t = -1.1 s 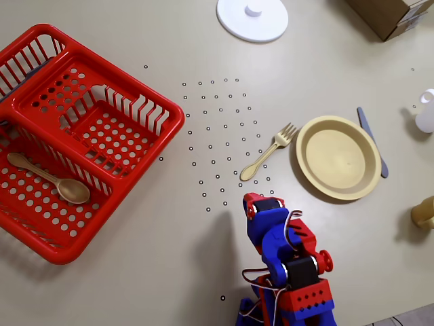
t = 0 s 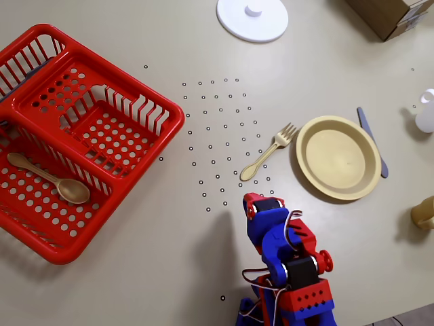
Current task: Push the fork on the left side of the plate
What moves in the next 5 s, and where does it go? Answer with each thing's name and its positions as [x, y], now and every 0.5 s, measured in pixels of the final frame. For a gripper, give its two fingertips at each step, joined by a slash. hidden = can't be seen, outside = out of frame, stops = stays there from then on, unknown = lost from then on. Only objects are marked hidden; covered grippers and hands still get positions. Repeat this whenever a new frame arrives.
beige plastic fork: [269, 151] [269, 151] [269, 151] [269, 151] [269, 151] [269, 151] [270, 152] [272, 153] [275, 154] [278, 155] [282, 157]
red and blue gripper: [245, 200]/[249, 196] [244, 199]/[248, 195] [243, 198]/[248, 194] [242, 172]/[246, 167] [239, 138]/[243, 134] [237, 148]/[241, 144] [243, 157]/[247, 153] [251, 159]/[255, 155] [259, 162]/[263, 158] [267, 164]/[271, 160] [274, 166]/[278, 162]

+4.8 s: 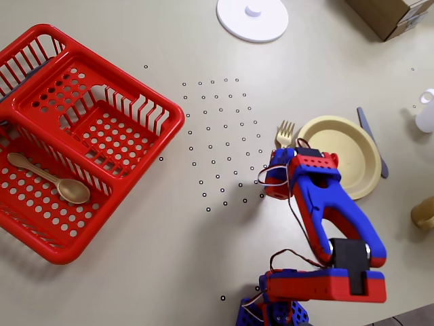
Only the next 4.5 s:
beige plastic fork: [281, 156] [284, 157] [287, 158] stops
red and blue gripper: [272, 166]/[276, 162] [277, 166]/[281, 162] [282, 167]/[286, 162] [287, 167]/[291, 163] [283, 149]/[287, 145] [249, 178]/[254, 173] [245, 180]/[250, 176] [245, 196]/[249, 192] [245, 200]/[249, 196] [245, 200]/[250, 196]

